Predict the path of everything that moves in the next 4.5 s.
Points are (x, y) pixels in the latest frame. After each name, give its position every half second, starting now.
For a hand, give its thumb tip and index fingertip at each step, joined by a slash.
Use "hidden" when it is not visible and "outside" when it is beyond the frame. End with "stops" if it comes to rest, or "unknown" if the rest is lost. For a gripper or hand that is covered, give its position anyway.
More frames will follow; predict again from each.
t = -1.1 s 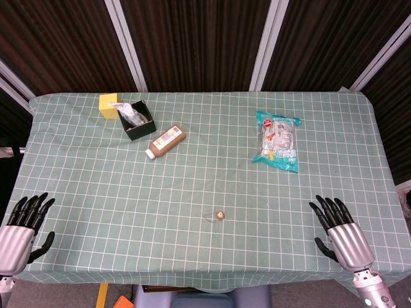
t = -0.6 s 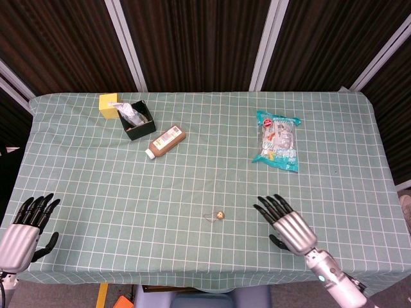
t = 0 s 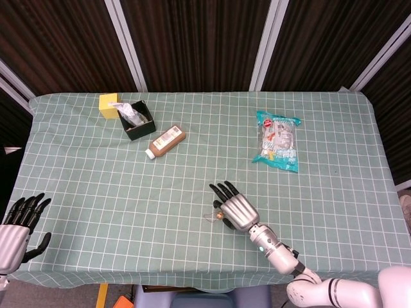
small golden bell with string loop: (220, 216) (220, 216) (220, 216) (220, 216) (222, 215) (230, 210) (224, 214) (224, 218) (226, 219) (227, 219)
right robot hand: (223, 219)/(216, 207) (219, 216)/(216, 210) (219, 216)/(217, 212) (220, 215)/(218, 212) (222, 214)/(221, 212) (229, 211)/(229, 208) (225, 214)/(224, 211) (225, 217)/(224, 214) (228, 218)/(218, 203) (271, 221)/(259, 193)

